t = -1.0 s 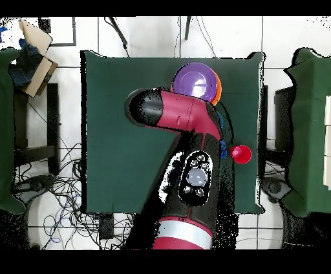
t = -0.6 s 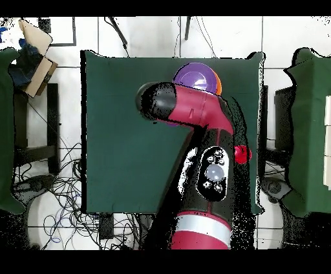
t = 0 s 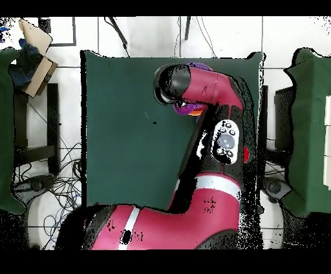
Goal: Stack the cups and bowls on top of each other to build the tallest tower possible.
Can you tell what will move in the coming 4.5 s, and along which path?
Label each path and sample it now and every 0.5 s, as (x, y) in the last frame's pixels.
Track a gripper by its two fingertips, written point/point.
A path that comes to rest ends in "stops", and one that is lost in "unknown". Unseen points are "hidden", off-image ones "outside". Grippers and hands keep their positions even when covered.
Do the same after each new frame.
purple cup: (184, 105) (192, 98) (196, 90) (199, 85) (198, 83) (197, 84) (196, 86) stops
gripper: (183, 93)/(183, 93) (188, 92)/(188, 92) (192, 85)/(192, 85) (196, 74)/(196, 74) (195, 74)/(195, 74) (195, 74)/(195, 74) (192, 69)/(197, 78) (191, 69)/(196, 79) (193, 65)/(199, 76) (191, 62)/(197, 73)

